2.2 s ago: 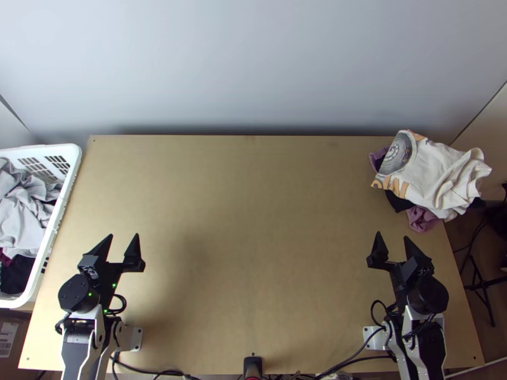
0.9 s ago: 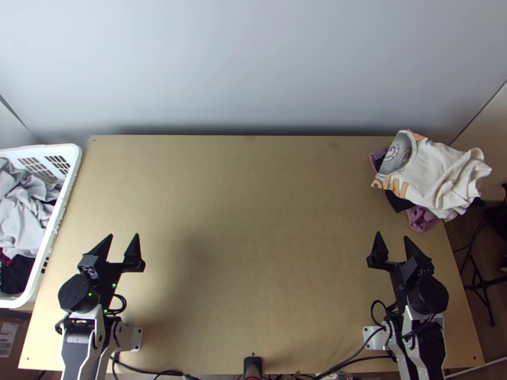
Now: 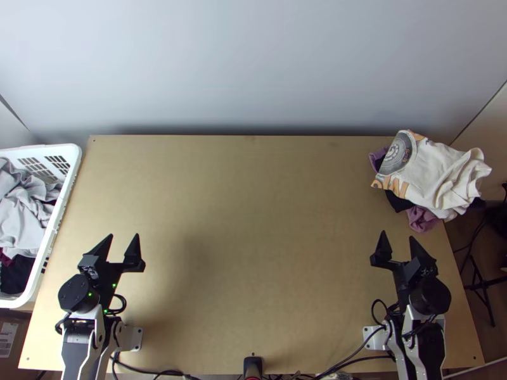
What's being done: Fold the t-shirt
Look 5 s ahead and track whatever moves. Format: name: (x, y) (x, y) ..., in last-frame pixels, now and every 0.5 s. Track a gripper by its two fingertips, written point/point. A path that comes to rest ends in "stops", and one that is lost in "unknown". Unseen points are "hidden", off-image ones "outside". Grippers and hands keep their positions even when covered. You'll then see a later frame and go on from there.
robot's left gripper: (116, 237)/(142, 237) (113, 233)/(140, 234) (101, 221)/(131, 222) (79, 194)/(112, 192) (88, 150)/(121, 147) (89, 133)/(120, 129) (39, 147)/(69, 136) outside/(25, 182) (9, 220)/(33, 206) (19, 224)/(42, 212) (26, 230)/(49, 218)
robot's right gripper: (381, 231)/(410, 236) (385, 227)/(416, 233) (387, 211)/(421, 214) (389, 172)/(426, 172) (379, 115)/(415, 116) (370, 113)/(404, 115) (364, 127)/(398, 128) (361, 143)/(394, 143) (357, 146)/(391, 145) (349, 150)/(383, 147) (348, 153)/(381, 150)

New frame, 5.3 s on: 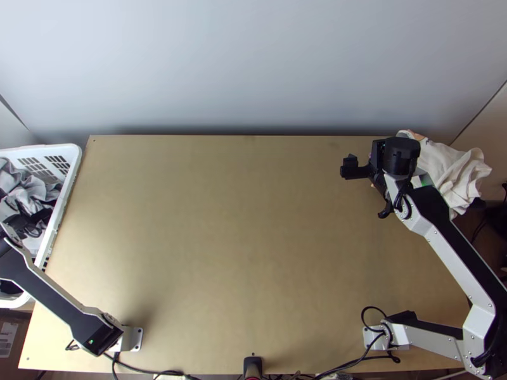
light gray t-shirt: (23, 207) (23, 207) (23, 207) (24, 204) (25, 197) (27, 190) (29, 175) (90, 168) (153, 175) (232, 176) (258, 178)
robot's left gripper: (23, 235)/(46, 223) (19, 238)/(42, 225) (20, 235)/(43, 222) (29, 227)/(30, 226) (13, 214)/(13, 214) outside outside (58, 78)/(58, 78) (194, 98)/(194, 98) (282, 102)/(282, 102) (294, 92)/(294, 92)
robot's right gripper: (347, 154)/(380, 151) (344, 156)/(377, 152) (343, 157)/(376, 152) (344, 158)/(376, 153) (342, 162)/(374, 156) (340, 163)/(373, 157) (336, 173)/(368, 167) (333, 185)/(364, 180) (332, 202)/(362, 196) (330, 213)/(359, 207) (312, 226)/(339, 217)

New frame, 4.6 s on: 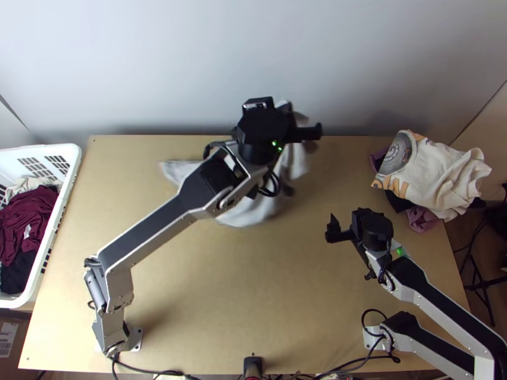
light gray t-shirt: (249, 176) (261, 178) (258, 174) (247, 166) (235, 158) (243, 163) (255, 170) (268, 172) (274, 176) stops
robot's left gripper: (292, 101)/(292, 101) (289, 90)/(289, 90) (261, 80)/(261, 80) (233, 67)/(233, 67) (200, 61)/(200, 61) (166, 88)/(190, 78) (177, 140)/(204, 144) (208, 206)/(230, 224) (255, 210)/(275, 231) (276, 201)/(291, 222) (286, 196)/(291, 203)
robot's right gripper: (329, 214)/(358, 208) (304, 230)/(330, 220) (267, 227)/(291, 214) (248, 230)/(270, 215) (262, 203)/(263, 203) (288, 161)/(289, 161) (316, 130)/(317, 130) (319, 119)/(320, 118) (317, 127)/(318, 127) (320, 129)/(321, 129) (320, 130)/(321, 130)

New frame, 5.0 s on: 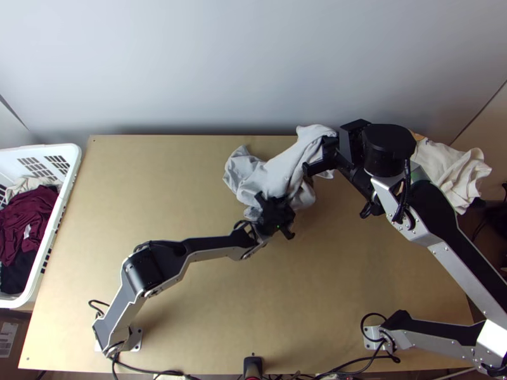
light gray t-shirt: (275, 176) (281, 170) (320, 139) (370, 131) (365, 135) (343, 142) (326, 148) (327, 148) (328, 150) (326, 154) (299, 148)
robot's left gripper: (286, 196)/(291, 203) (250, 168)/(251, 168) (142, 145)/(148, 148) (157, 177)/(176, 190) (183, 178)/(201, 191) (219, 191)/(235, 203) (262, 223)/(277, 238) (290, 240)/(305, 259) (299, 216)/(315, 231) (303, 208)/(303, 208) (246, 173)/(246, 173)
robot's right gripper: (320, 130)/(321, 130) (330, 120)/(331, 119) (430, 34)/(431, 35) (437, 9)/(438, 9) (388, 22)/(389, 22) (365, 31)/(366, 31) (359, 32)/(360, 32) (363, 31)/(365, 31) (368, 35)/(370, 35) (364, 44)/(366, 44) (387, 35)/(388, 35)

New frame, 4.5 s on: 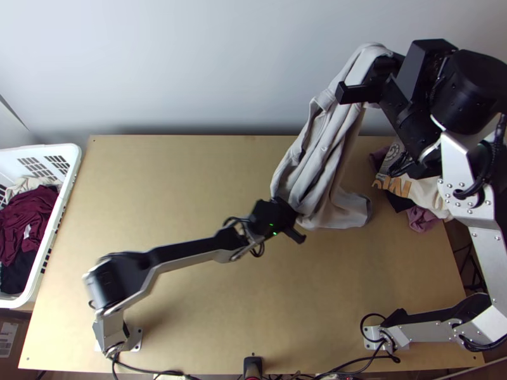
light gray t-shirt: (326, 154) (299, 148) (282, 146) (277, 152) (272, 157) (262, 190) (245, 262) (232, 266) (224, 224) (222, 203) (231, 187)
robot's left gripper: (303, 208)/(303, 208) (246, 173)/(246, 173) (127, 103)/(127, 103) (91, 94)/(91, 94) (72, 112)/(72, 112) outside outside (41, 247)/(41, 247) (48, 181)/(48, 181) (81, 148)/(81, 148) (122, 128)/(122, 128)
robot's right gripper: (364, 44)/(366, 44) (387, 35)/(388, 35) (421, 2)/(422, 2) (384, 12)/(386, 12) (387, 48)/(388, 48) (493, 114)/(494, 114) (446, 201)/(447, 200) (414, 232)/(415, 231) (363, 149)/(364, 149) (322, 122)/(323, 122) (322, 106)/(323, 106)

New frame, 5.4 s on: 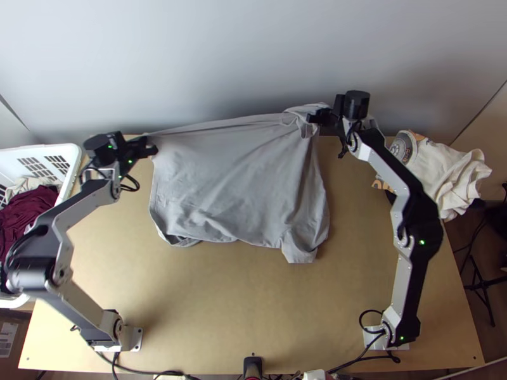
light gray t-shirt: (241, 183) (241, 194) (241, 197) stops
robot's left gripper: (145, 136)/(145, 136) (154, 148)/(154, 148) (151, 158)/(151, 158) (143, 162)/(143, 162) (140, 168)/(155, 168) (143, 171)/(159, 171) (147, 171)/(163, 170) (148, 165)/(165, 166) (154, 165)/(170, 165) (163, 164)/(163, 164) (160, 167)/(160, 167)
robot's right gripper: (320, 110)/(320, 110) (313, 136)/(314, 136) (308, 153)/(309, 153) (303, 169)/(312, 168) (298, 178)/(322, 174) (281, 186)/(304, 182) (266, 191)/(288, 187) (275, 190)/(297, 185) (271, 190)/(293, 185) (272, 190)/(294, 185) (280, 190)/(287, 188)

